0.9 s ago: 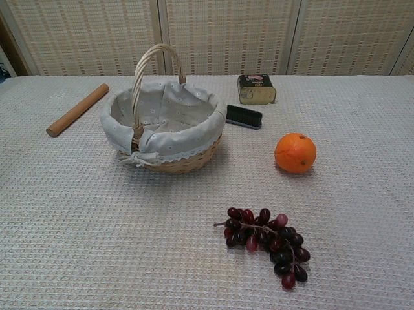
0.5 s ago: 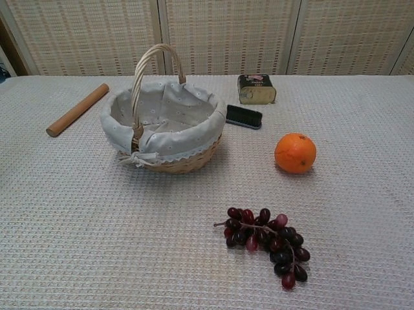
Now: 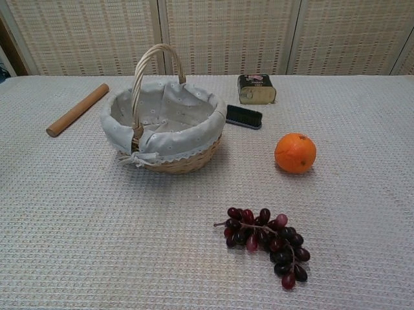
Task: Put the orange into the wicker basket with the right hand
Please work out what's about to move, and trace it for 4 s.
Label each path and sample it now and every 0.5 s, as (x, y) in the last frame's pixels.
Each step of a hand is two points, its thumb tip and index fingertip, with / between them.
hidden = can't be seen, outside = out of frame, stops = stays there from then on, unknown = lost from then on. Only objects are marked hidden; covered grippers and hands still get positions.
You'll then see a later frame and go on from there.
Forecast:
orange: (295, 153) (295, 153) (295, 153) (290, 161) (261, 110) (226, 90) (204, 96) (184, 130) (165, 126)
right robot hand: outside (314, 178)/(300, 117) (296, 177)/(285, 121) (275, 176)/(268, 128) (242, 124)/(240, 83) (205, 104)/(205, 72) (185, 111)/(185, 81) (187, 104)/(185, 30) (219, 95)/(212, 15)

